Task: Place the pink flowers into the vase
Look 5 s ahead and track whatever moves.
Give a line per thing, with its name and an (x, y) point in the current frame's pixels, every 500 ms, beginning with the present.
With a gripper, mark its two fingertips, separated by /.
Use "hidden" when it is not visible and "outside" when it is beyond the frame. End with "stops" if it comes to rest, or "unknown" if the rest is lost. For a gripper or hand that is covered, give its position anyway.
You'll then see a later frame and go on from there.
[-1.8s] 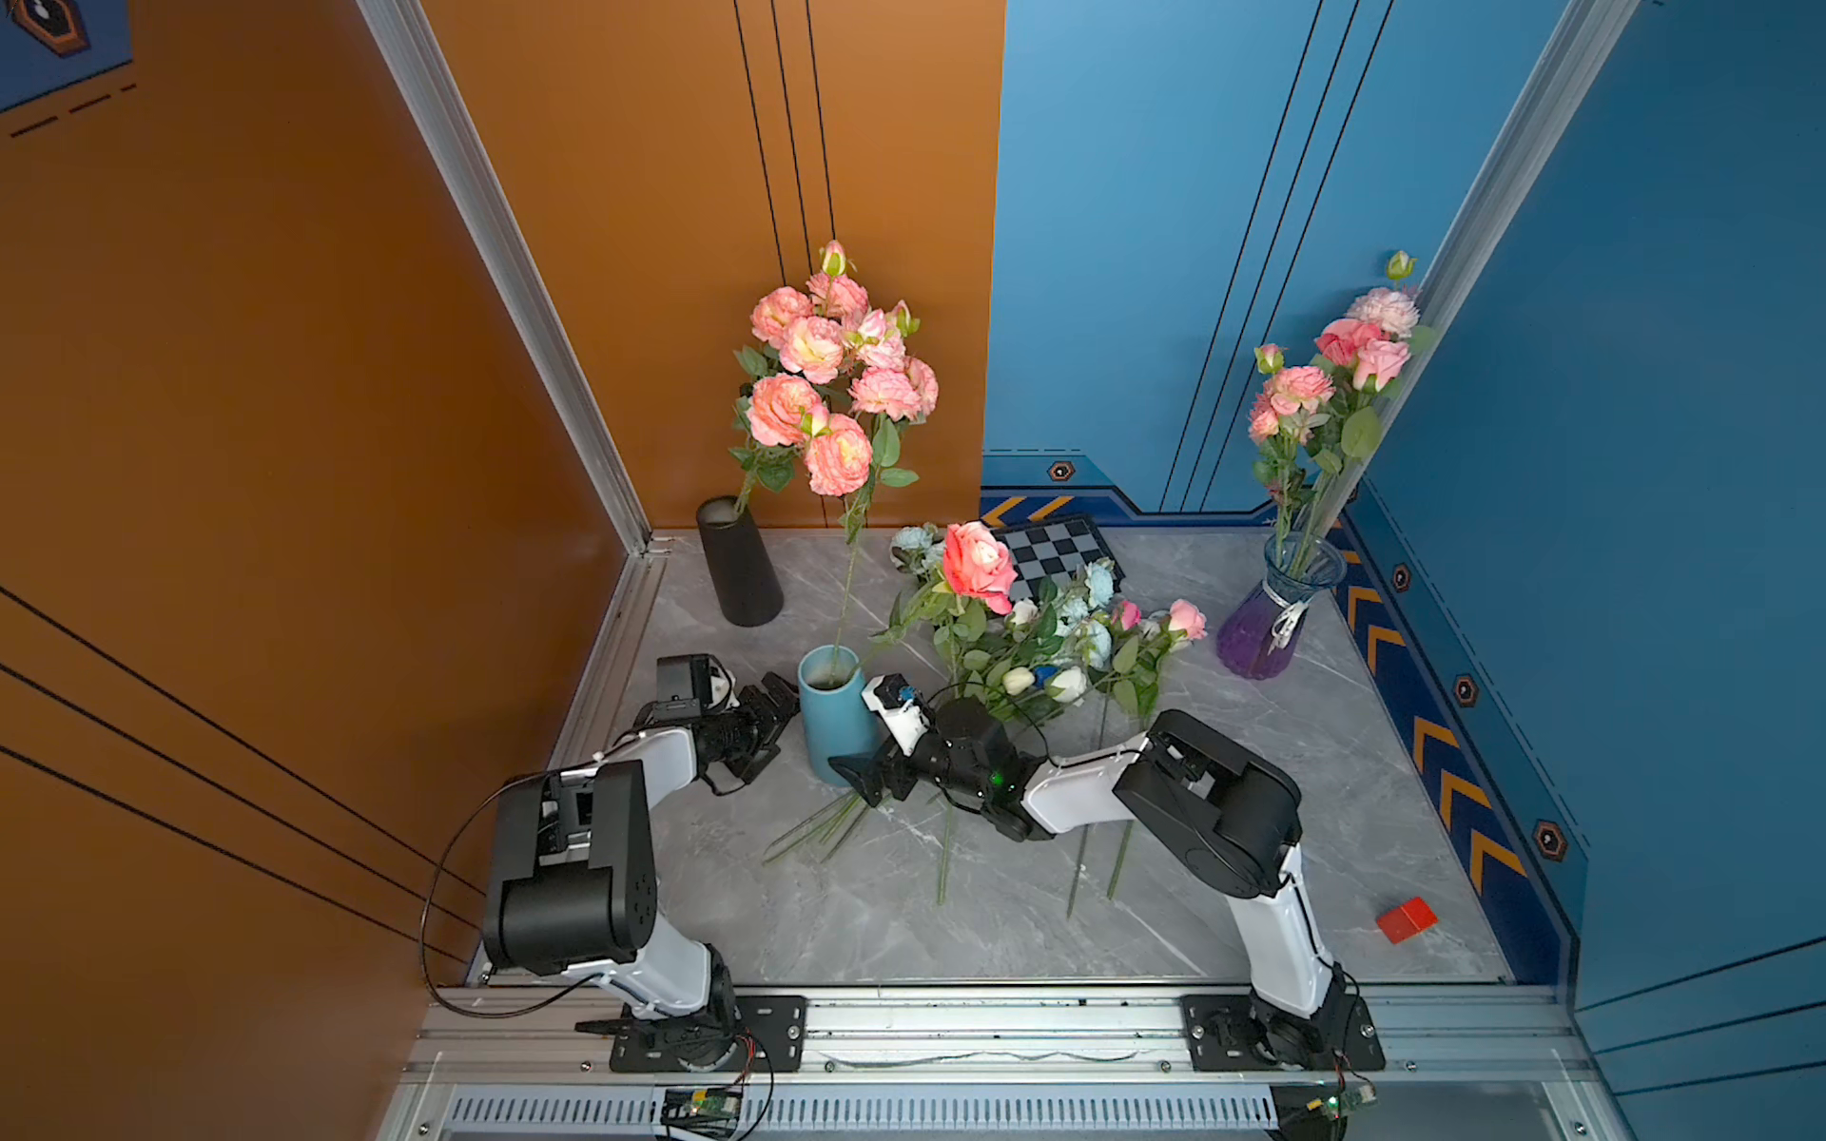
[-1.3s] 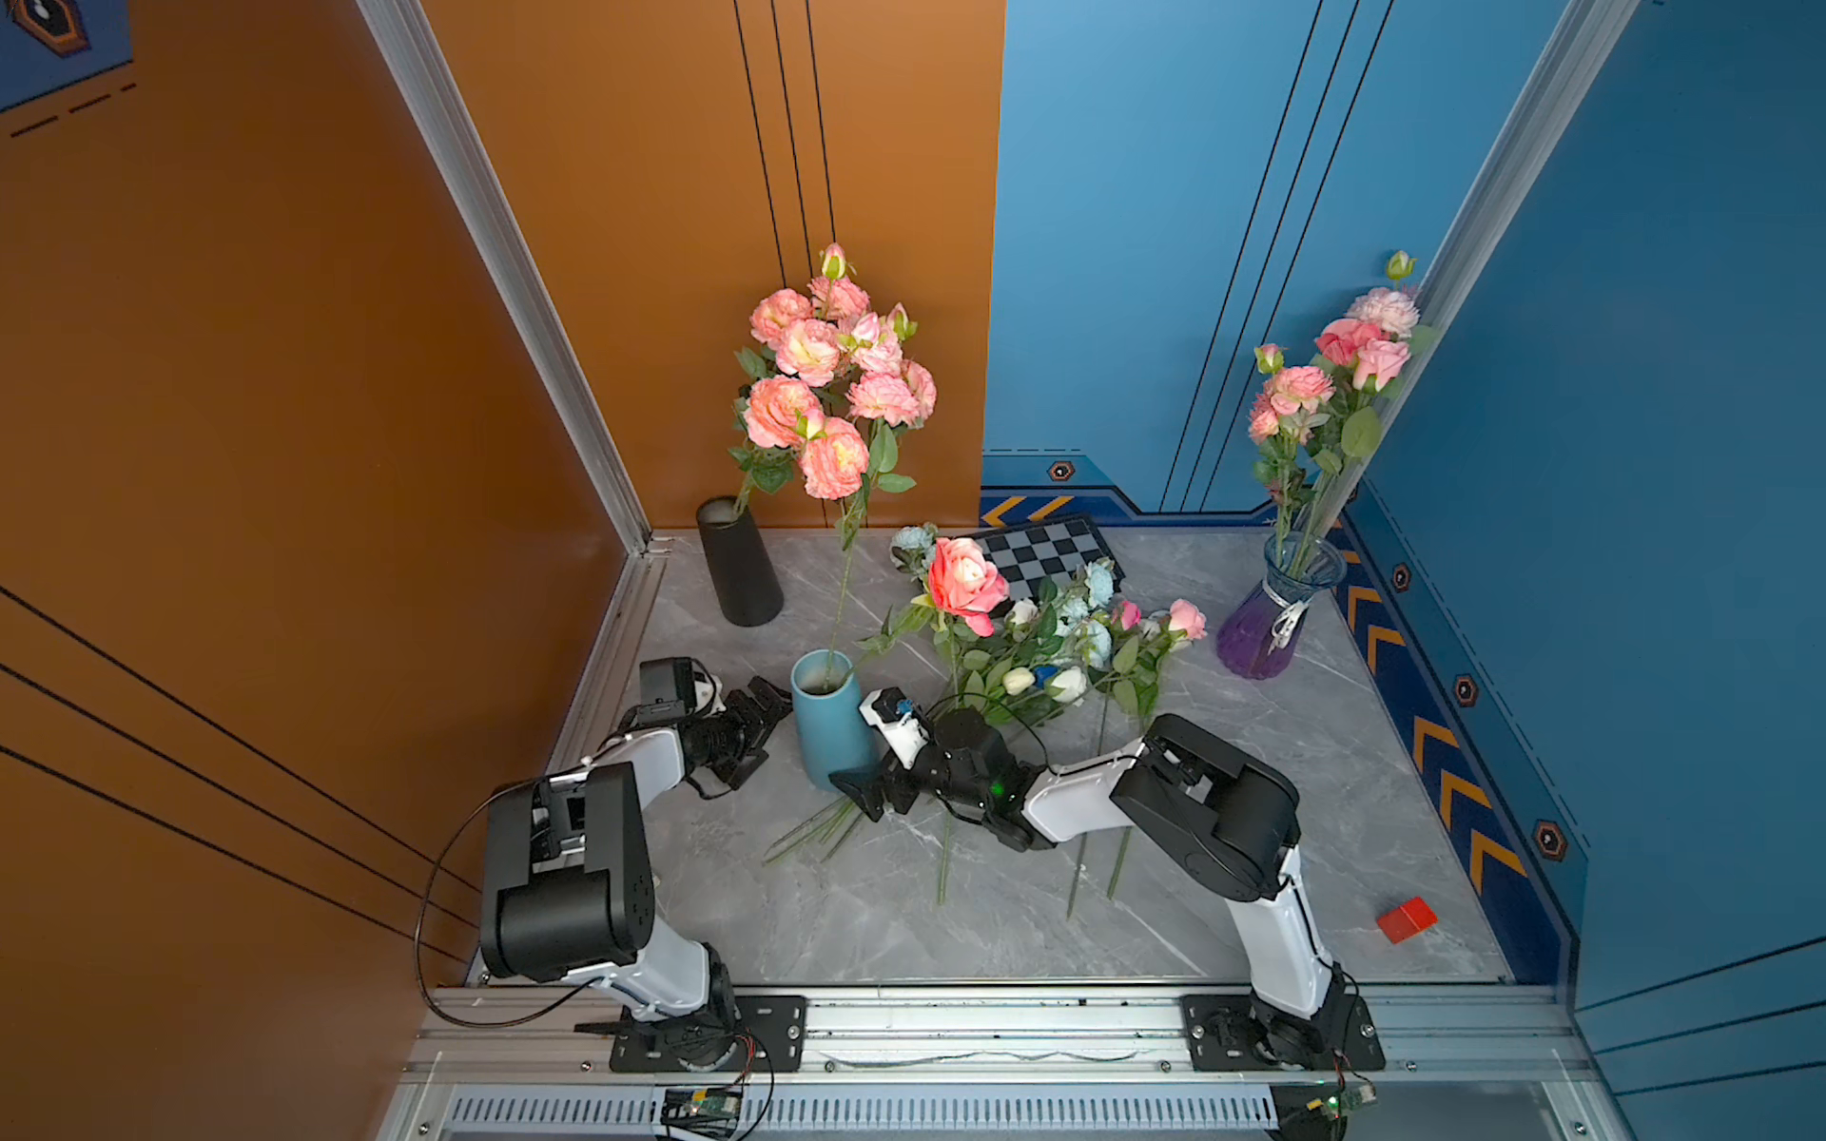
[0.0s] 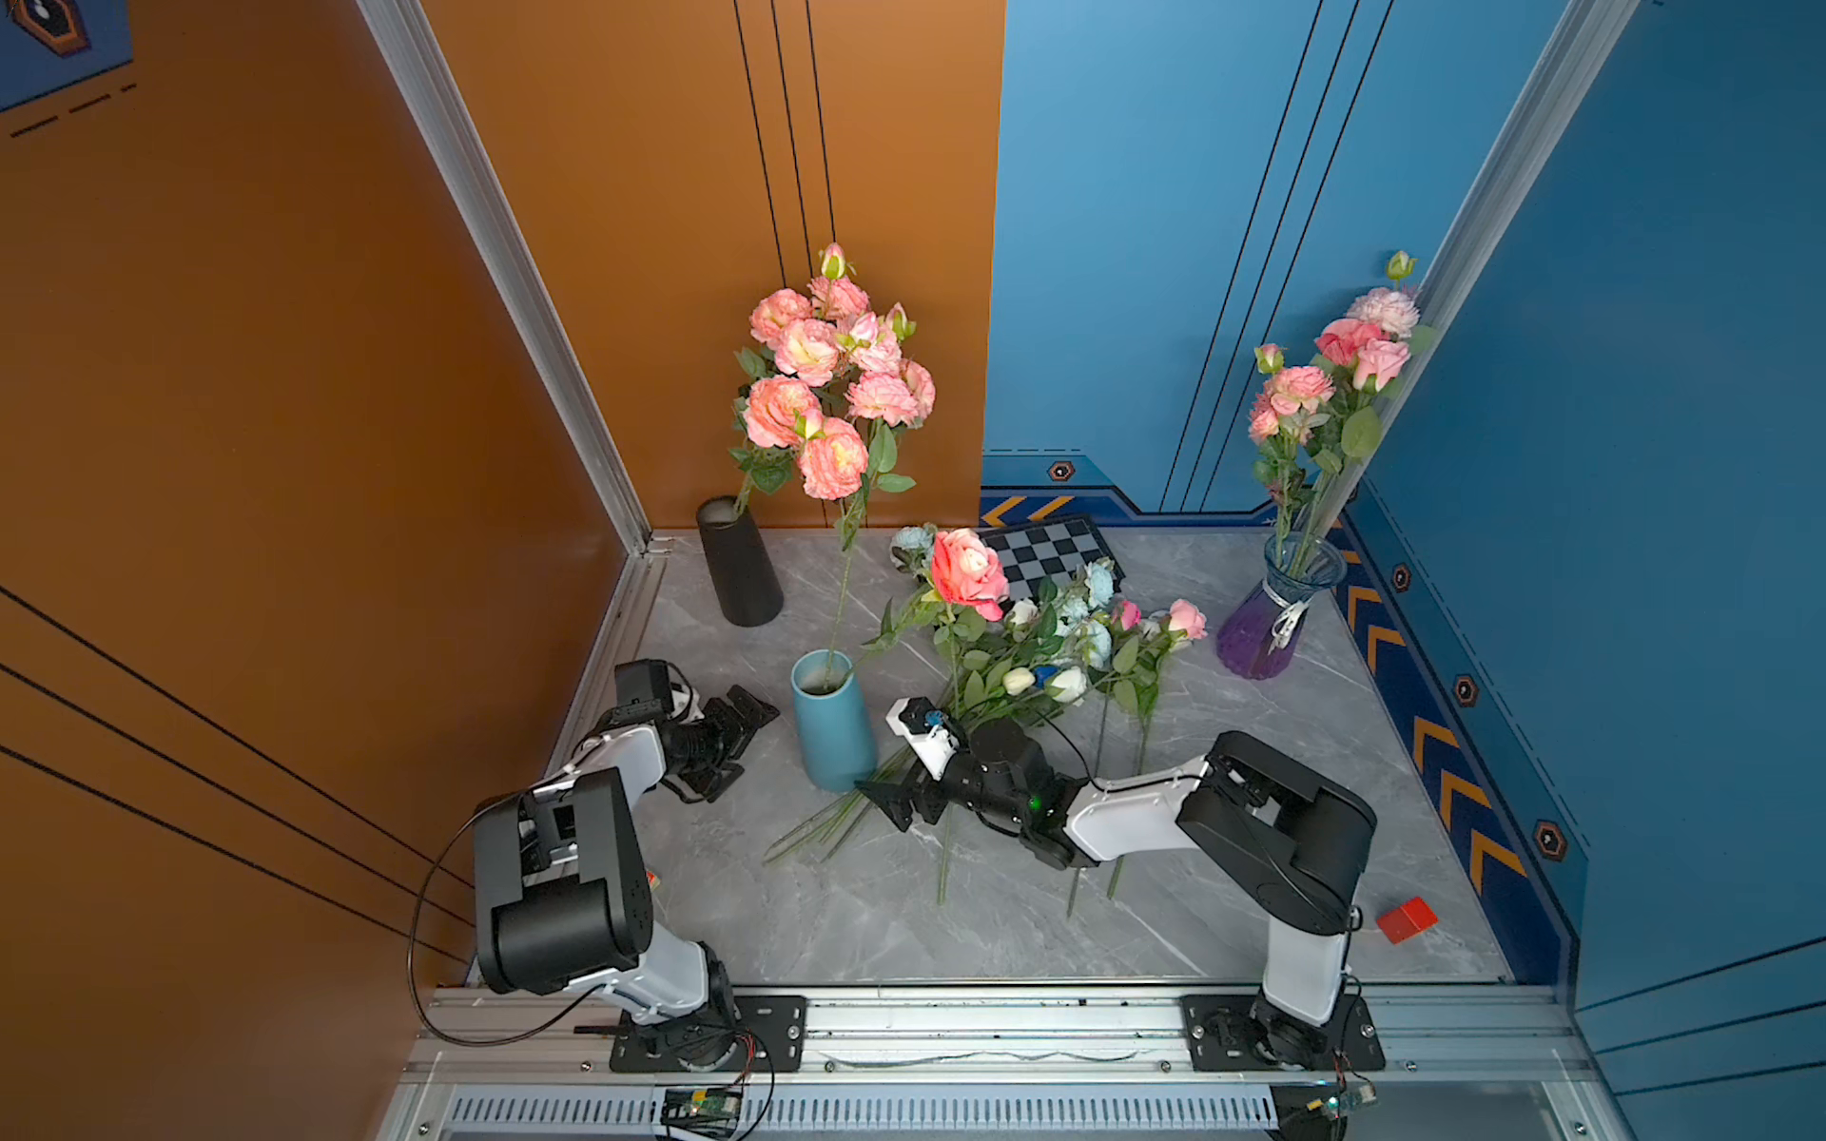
light pink rose: (1090, 687) (1090, 687) (1090, 687) (1090, 687) (1090, 687) (1090, 688) (1094, 696) (1100, 677) (1103, 600) (1086, 613) (1072, 647)
deep pink rosebud: (1101, 733) (1101, 733) (1101, 733) (1101, 733) (1101, 733) (1098, 732) (1089, 726) (1087, 702) (1093, 622) (1090, 629) (1085, 669)
robot's left gripper: (742, 767)/(776, 712) (723, 753)/(764, 701) (730, 736)/(790, 701) (717, 739)/(786, 713) (707, 707)/(777, 682) (710, 699)/(779, 675) (710, 698)/(779, 674) stops
robot's right gripper: (858, 785)/(897, 726) (898, 762)/(945, 707) (1032, 625)/(1101, 613) (1085, 671)/(1142, 691) (1090, 667)/(1131, 690) (1096, 669)/(1117, 682) (1105, 677)/(1107, 678) (1110, 642)/(1112, 643) (1104, 589)/(1107, 590) (1099, 574)/(1102, 575) (1073, 624)/(1093, 630)

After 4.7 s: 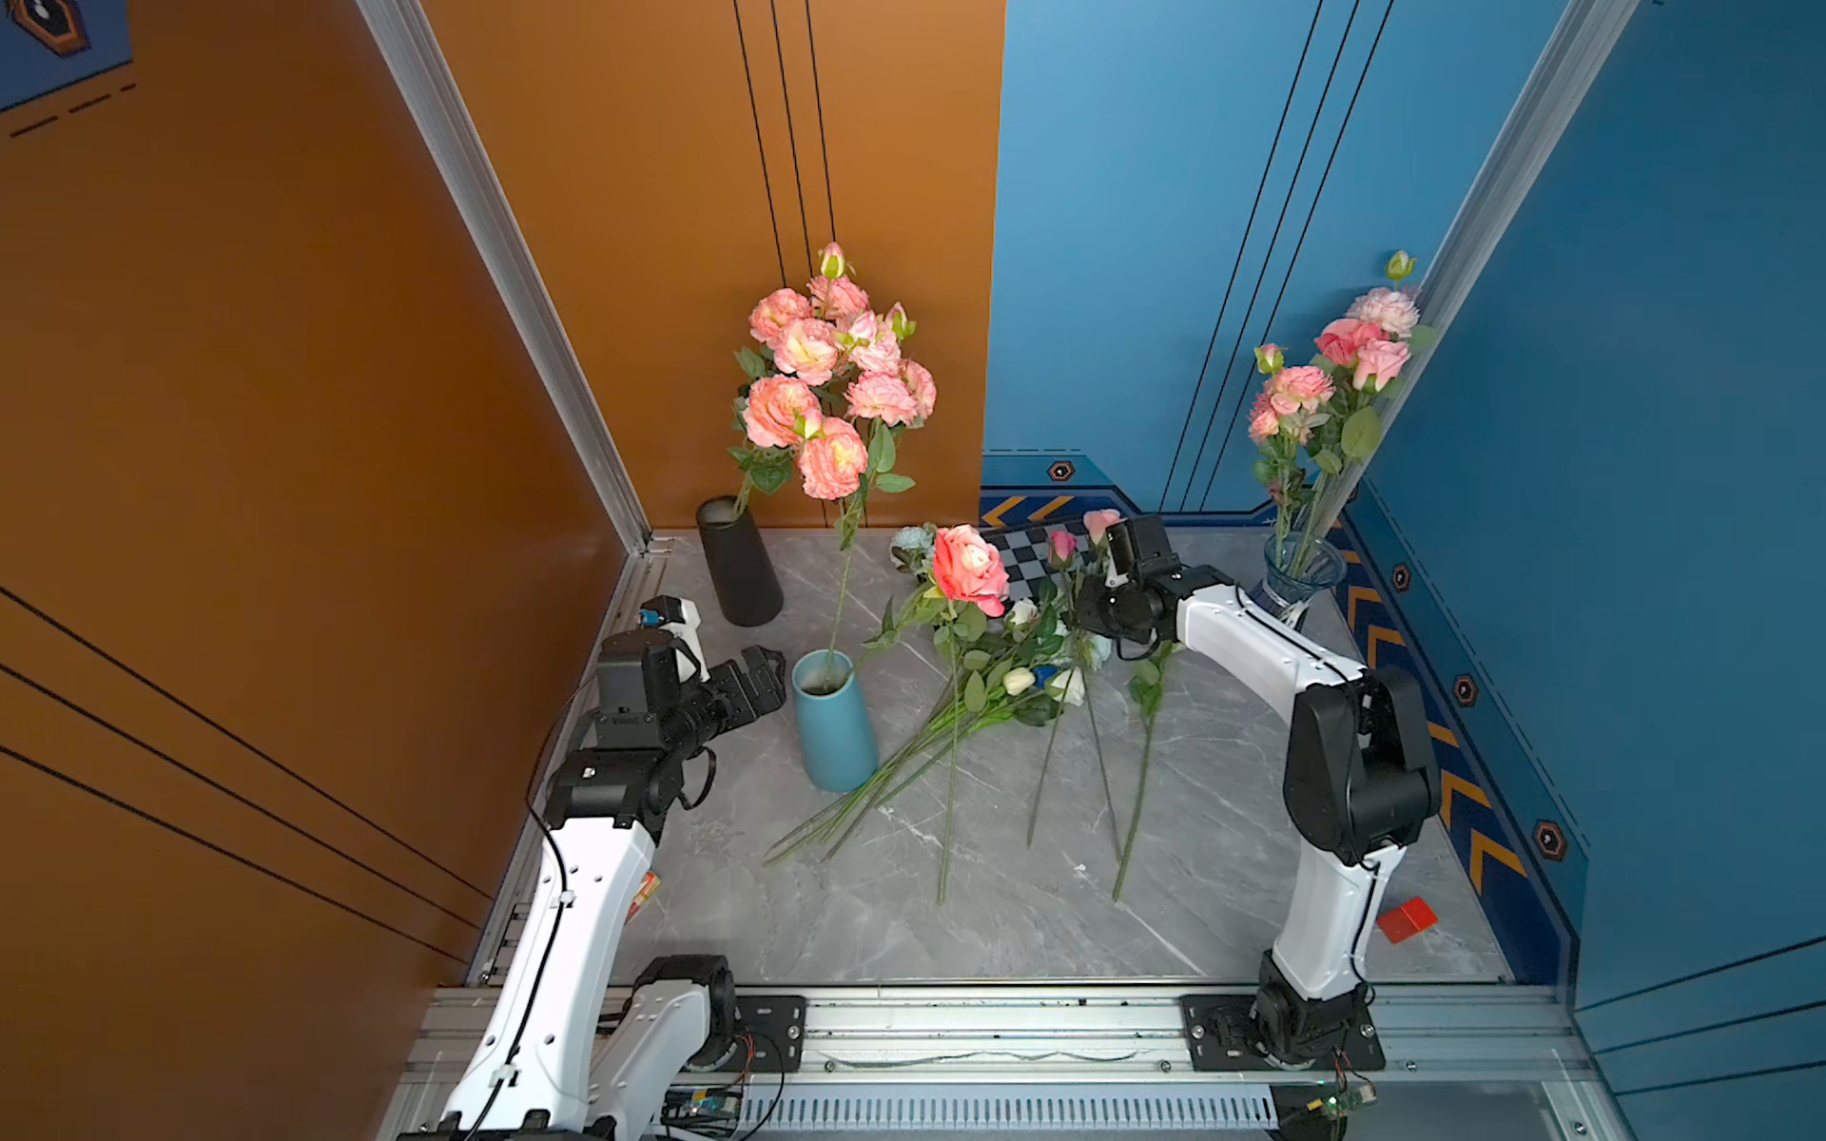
light pink rose: (1073, 645) (1071, 649) (1070, 653) (1071, 651) (1076, 638) (1082, 624) (1119, 455) (1176, 183) (1000, 275) (825, 367) (779, 466)
robot's left gripper: (714, 685)/(781, 659) (719, 685)/(785, 659) (723, 682)/(788, 656) (723, 681)/(788, 656) (723, 682)/(788, 656) (724, 682)/(790, 657) (724, 682)/(790, 656) (714, 666)/(779, 639) (690, 667)/(752, 631) stops
robot's right gripper: (1085, 614)/(1087, 615) (1072, 627)/(1100, 636) (1062, 654)/(1093, 662) (1060, 675)/(1082, 681) (1061, 687)/(1076, 692) (1069, 678)/(1071, 679) (1090, 557)/(1093, 558) (1096, 290)/(1101, 290) (890, 327)/(895, 326) (786, 495)/(790, 493) (776, 571)/(779, 568)

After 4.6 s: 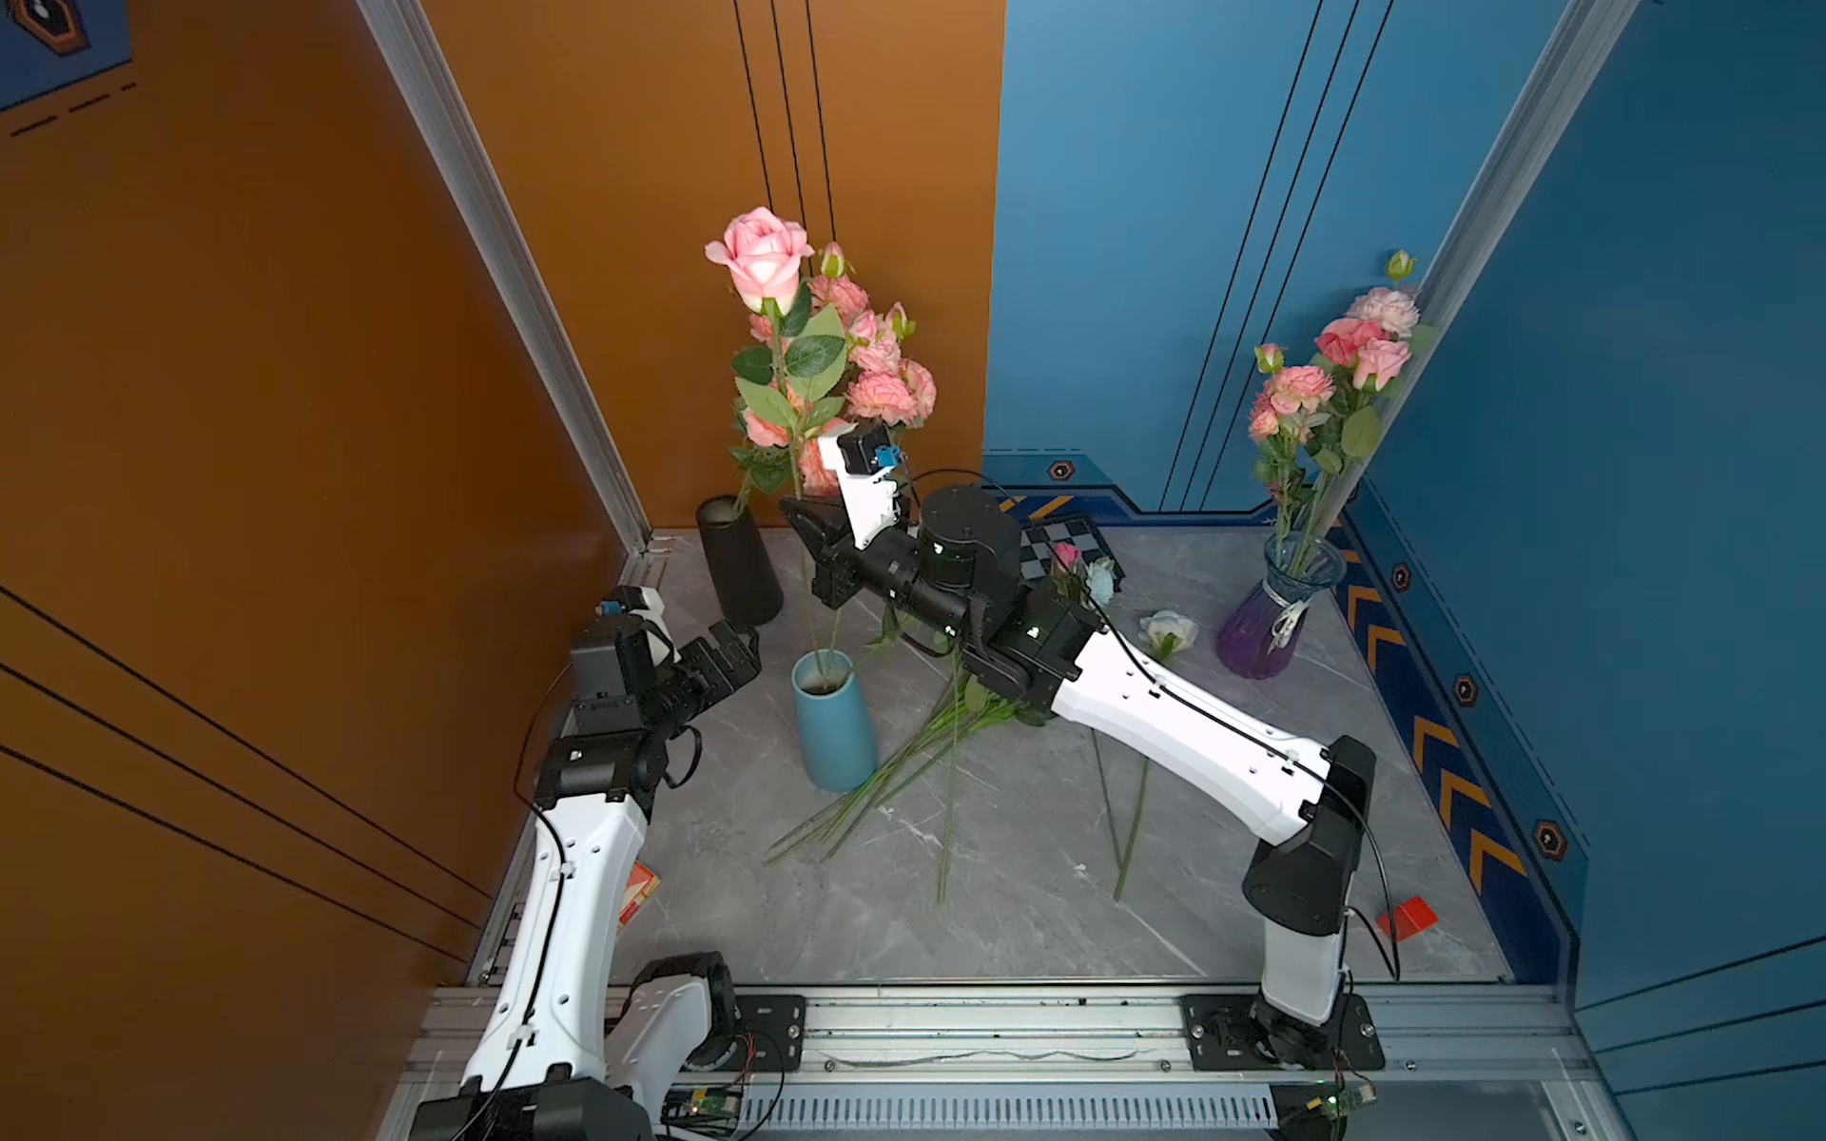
light pink rose: (790, 385) (776, 487) (742, 562) stops
deep pink rosebud: (1087, 679) (1087, 679) (1087, 679) (1087, 679) (1087, 679) (1087, 679) (1087, 679) (1087, 679) (1089, 620) (1106, 310) (1002, 204)
robot's right gripper: (783, 505)/(786, 502) (774, 584)/(777, 581) (774, 620)/(801, 598) (846, 519)/(916, 464) (1115, 445)/(1175, 453) (1083, 636)/(1113, 639) (1068, 647)/(1092, 649) (1070, 657)/(1082, 658) (1080, 636)/(1084, 637) (1092, 362)/(1095, 363) (976, 250)/(980, 250)

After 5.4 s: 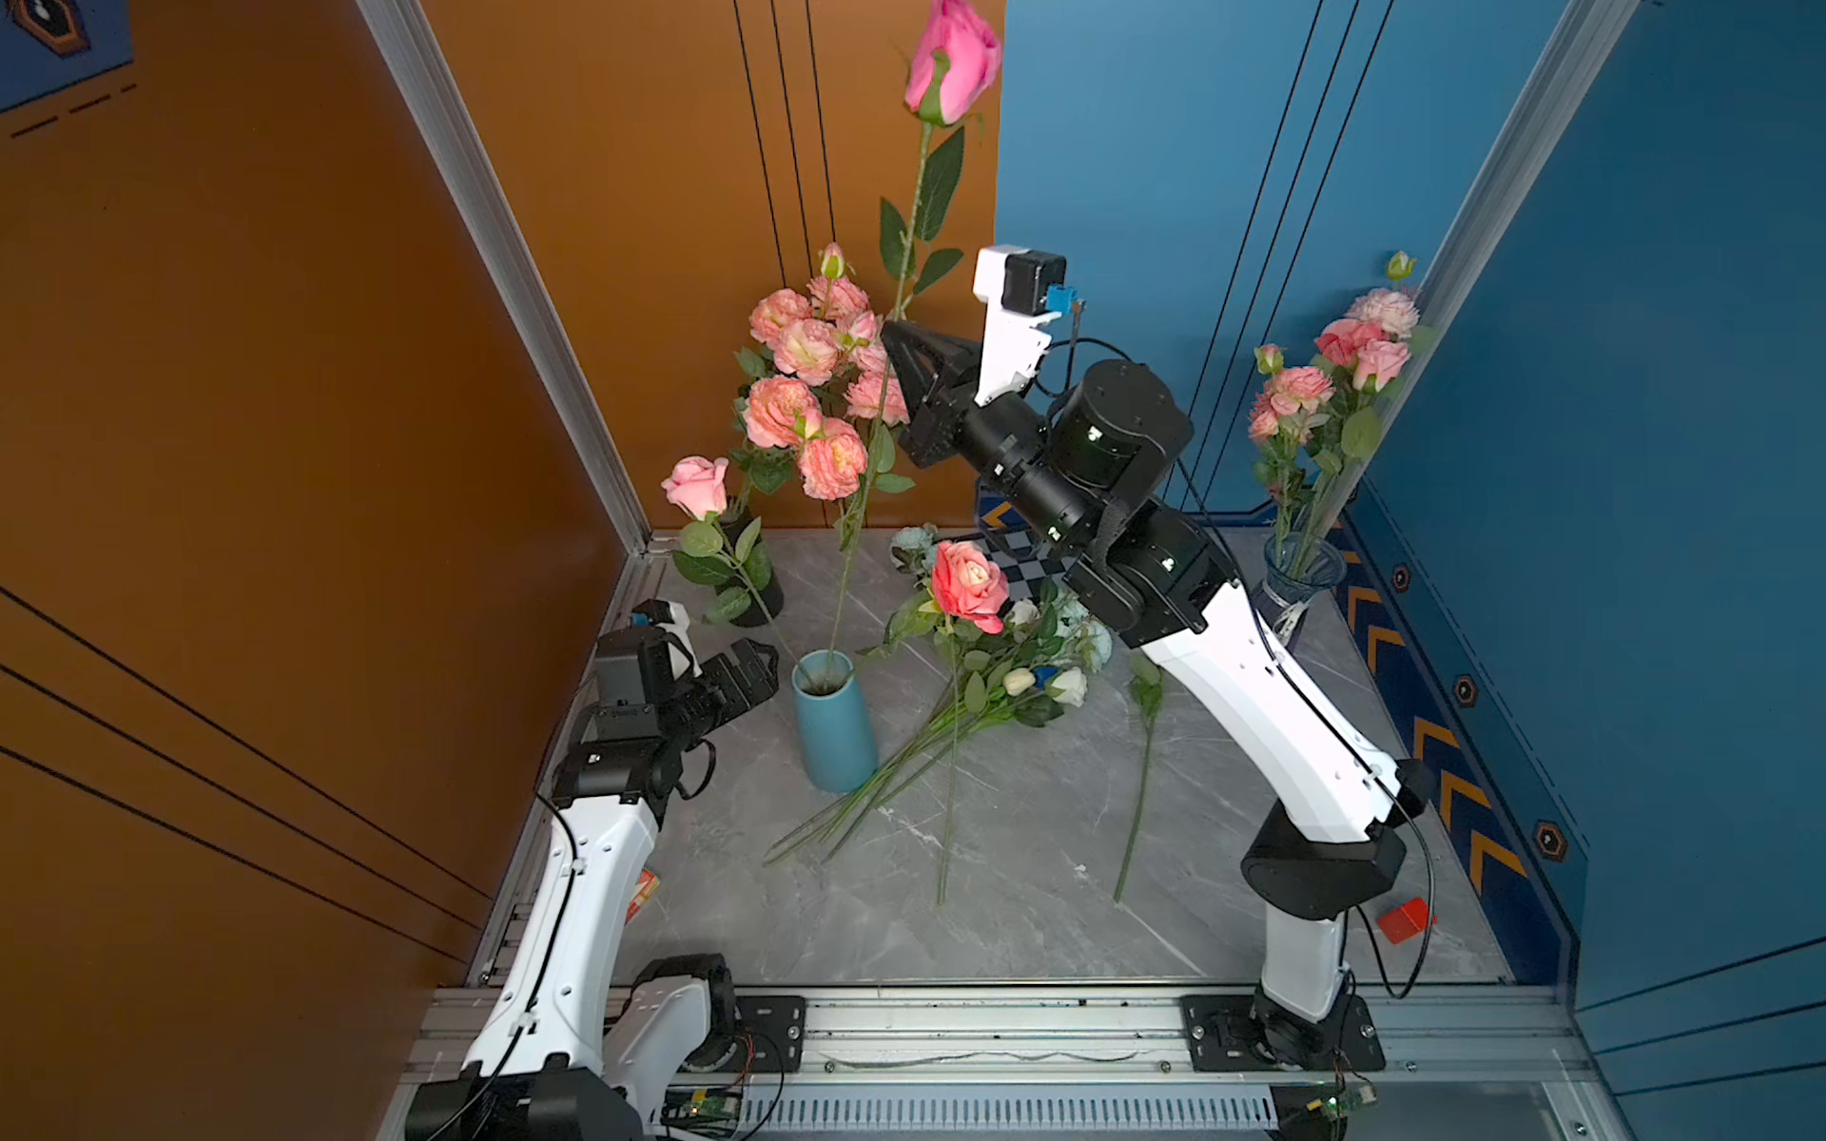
deep pink rosebud: (913, 242) (825, 385) (803, 492) (791, 555) stops
robot's right gripper: (889, 327)/(892, 326) (816, 457)/(820, 455) (783, 516)/(791, 512) (761, 527)/(815, 492) (1122, 361)/(1206, 366) (1008, 564)/(1055, 590) (875, 626)/(927, 649) (912, 650)/(969, 669) (893, 669)/(954, 682) (902, 693)/(958, 708) (910, 688)/(956, 702)

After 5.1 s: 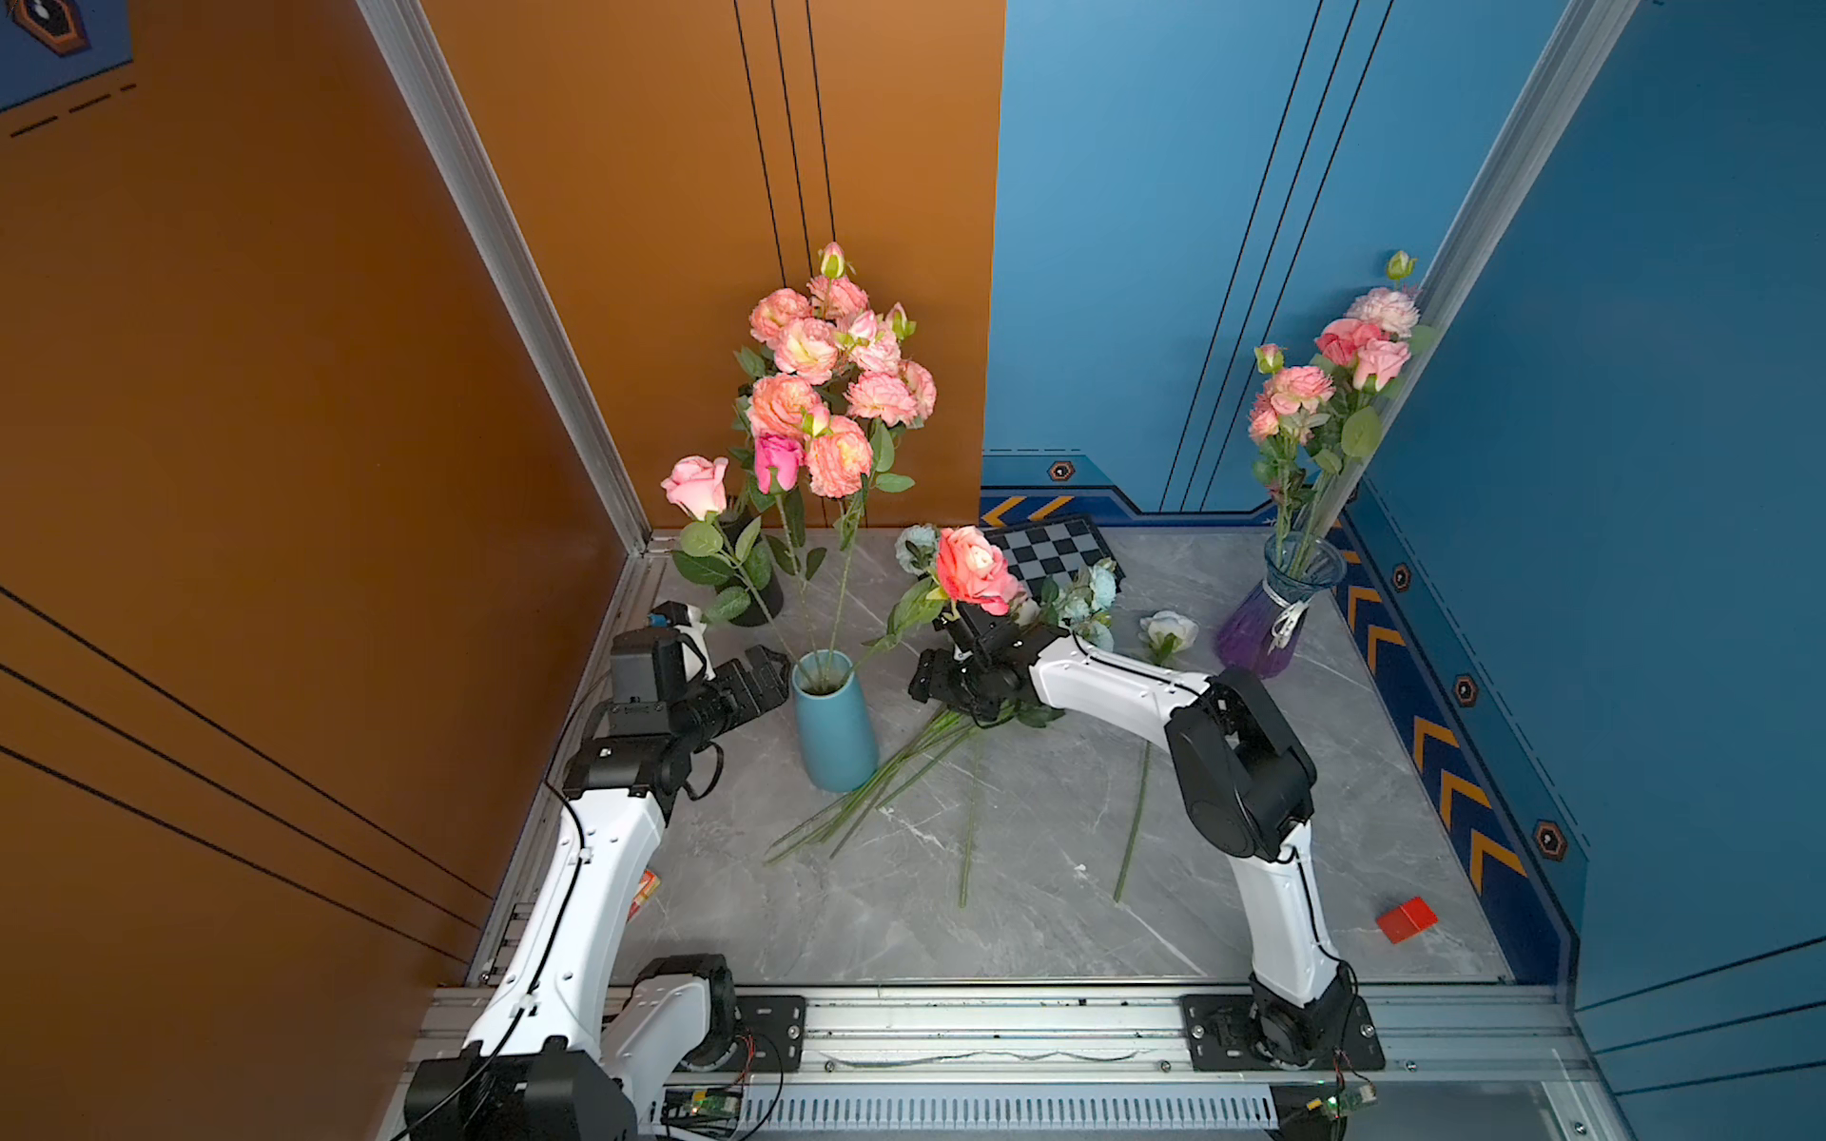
light pink rose: (976, 713) (984, 711) (984, 710) (984, 710) (988, 708) (990, 703) (1004, 665) (1020, 620) (1022, 621) (1030, 626) (1126, 552)
pale blue flower: (941, 579) (944, 577) (942, 578) (941, 578) (943, 576) (939, 576) (947, 554) (957, 527) (955, 545) (955, 590) (959, 611)
robot's right gripper: (912, 689)/(957, 703) (924, 682)/(956, 694) (921, 666)/(963, 679) (918, 665)/(957, 678) (928, 675)/(961, 686) (935, 680)/(950, 686) (939, 675)/(945, 677) (943, 650)/(945, 651) (1018, 563)/(1021, 564) (1053, 639)/(1055, 638) (1151, 568)/(1154, 566)

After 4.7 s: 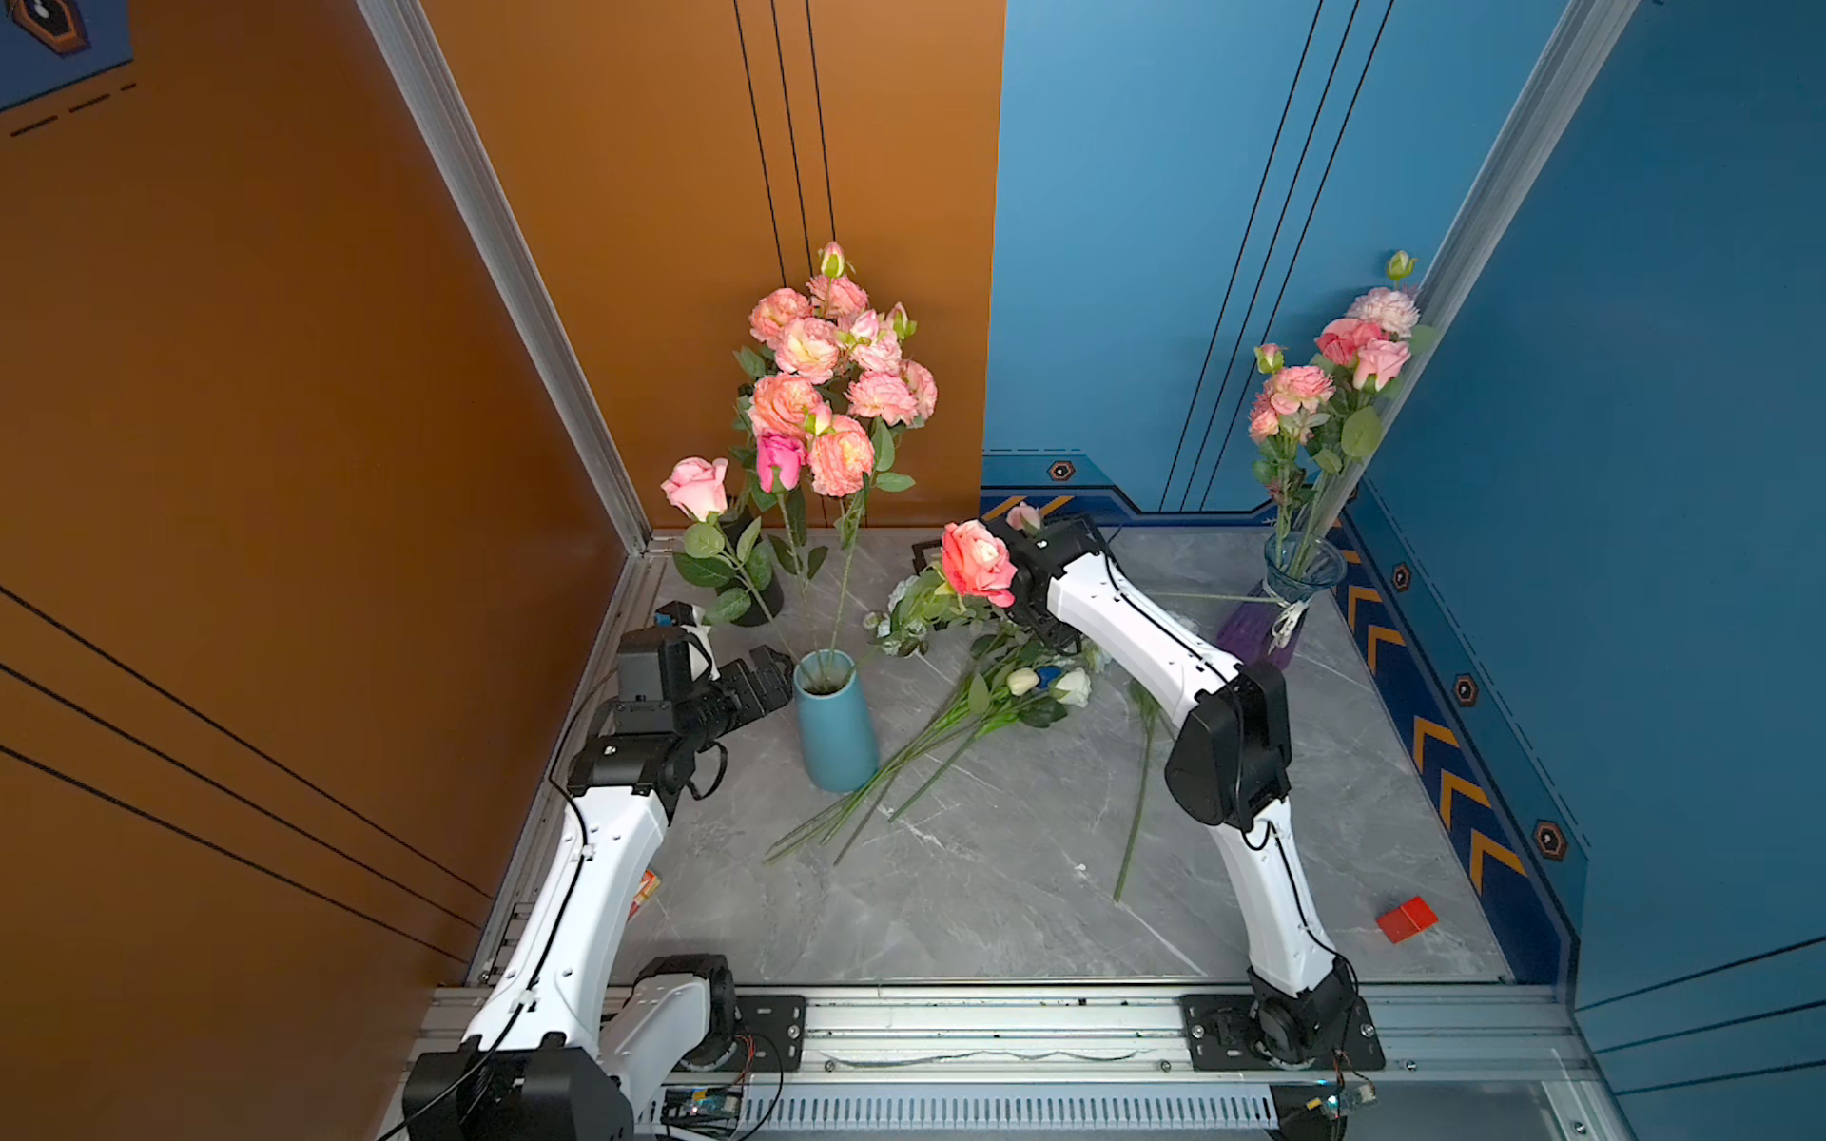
light pink rose: (1038, 622) (1185, 505) (1332, 388) (1452, 294) (1463, 294) (1474, 294) (1465, 310) (1369, 394) (1320, 453) (1316, 490) (1324, 522)
robot's left gripper: (729, 692)/(791, 663) (731, 691)/(792, 661) (731, 690)/(792, 660) (732, 691)/(791, 661) (724, 695)/(783, 662) (722, 697)/(781, 663) (721, 697)/(780, 663) (720, 697)/(779, 663) (717, 694)/(777, 661) (707, 683)/(765, 648) (654, 702)/(717, 661)
robot's right gripper: (1092, 611)/(1094, 609) (1190, 531)/(1192, 530) (1331, 452)/(1335, 452) (1411, 369)/(1415, 370) (1417, 344)/(1420, 344) (1434, 368)/(1438, 369) (1455, 359)/(1459, 360) (1362, 442)/(1366, 442) (1296, 486)/(1325, 489) (1281, 476)/(1364, 487) (1232, 588)/(1318, 600)

